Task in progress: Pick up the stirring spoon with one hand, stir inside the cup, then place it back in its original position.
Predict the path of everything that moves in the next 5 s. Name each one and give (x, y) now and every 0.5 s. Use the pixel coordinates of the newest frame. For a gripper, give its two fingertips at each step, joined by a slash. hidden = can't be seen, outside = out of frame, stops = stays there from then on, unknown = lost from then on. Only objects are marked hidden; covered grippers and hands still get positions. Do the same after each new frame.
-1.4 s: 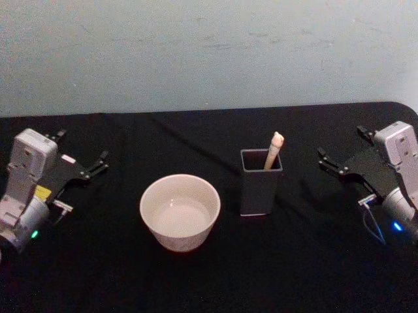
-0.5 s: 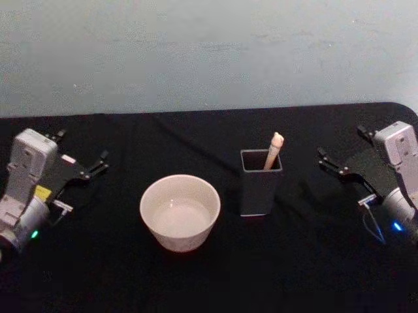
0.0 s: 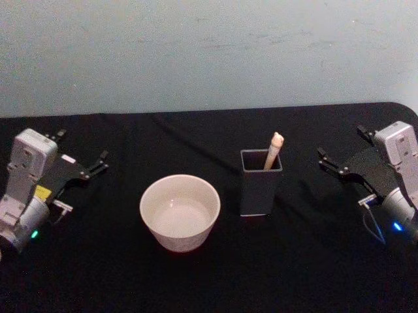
metal spoon with beige handle: (266, 171) (266, 171) (266, 171) (266, 171) (266, 171) (266, 171) (267, 170) (268, 170) (272, 149) (278, 112) (246, 109)
robot's right gripper: (323, 151)/(360, 130) (323, 151)/(360, 130) (299, 160)/(334, 138) (271, 154)/(304, 135) (256, 146)/(288, 132) (256, 145)/(288, 131) (261, 142)/(281, 133) (269, 140)/(276, 137) (266, 130)/(273, 126) (283, 76)/(291, 72) (253, 70)/(260, 64)

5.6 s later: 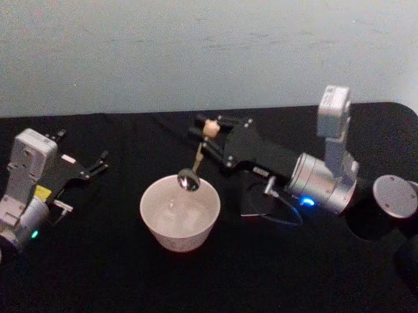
metal spoon with beige handle: (199, 156) (192, 179) (186, 185) (183, 189) (182, 195) (181, 201) (183, 201) (190, 193) (197, 185) (185, 194) (174, 196)
robot's right gripper: (193, 130)/(199, 121) (181, 157)/(186, 149) (174, 165)/(179, 156) (172, 166)/(177, 158) (188, 168)/(193, 160) (182, 189)/(187, 180) (162, 174)/(167, 165) (170, 158)/(176, 151) (182, 161)/(188, 153) (179, 183)/(184, 174) (158, 172)/(164, 164)

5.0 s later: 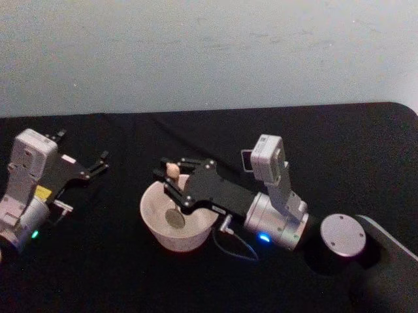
metal spoon with beige handle: (174, 196) (184, 179) (194, 183) (192, 198) (170, 204) (178, 186) (189, 181) (197, 200) (190, 192) (182, 183) (182, 174)
robot's right gripper: (158, 172)/(164, 164) (168, 152)/(174, 145) (180, 156)/(186, 149) (177, 185)/(183, 177) (154, 182)/(160, 174) (163, 162)/(169, 154) (174, 156)/(180, 149) (182, 177)/(188, 169) (155, 179)/(161, 171) (161, 156)/(167, 148) (165, 155)/(171, 148)

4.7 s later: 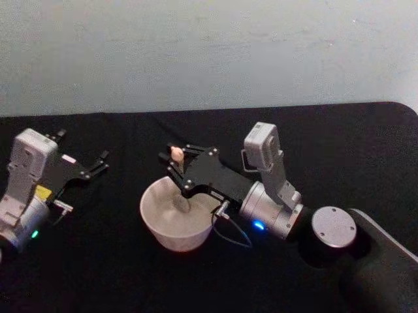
metal spoon with beige handle: (180, 180) (183, 171) (186, 162) (211, 146) (250, 127) (271, 122) (267, 139) (264, 154) (264, 163) (264, 170) (264, 171)
robot's right gripper: (163, 155)/(169, 148) (165, 156)/(171, 149) (167, 151)/(174, 144) (200, 89)/(207, 82) (252, 61)/(261, 54) (262, 82)/(270, 77) (255, 99)/(263, 95) (254, 122)/(262, 118) (256, 132)/(263, 129) (255, 141)/(262, 138) (254, 141)/(263, 137)

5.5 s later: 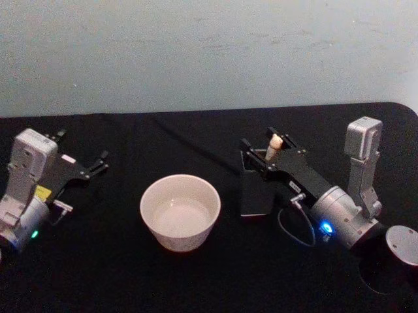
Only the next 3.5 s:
robot's right gripper: (245, 143)/(269, 133) (244, 140)/(277, 126) (288, 76)/(326, 63) (303, 120)/(341, 105) (293, 151)/(328, 137) stops

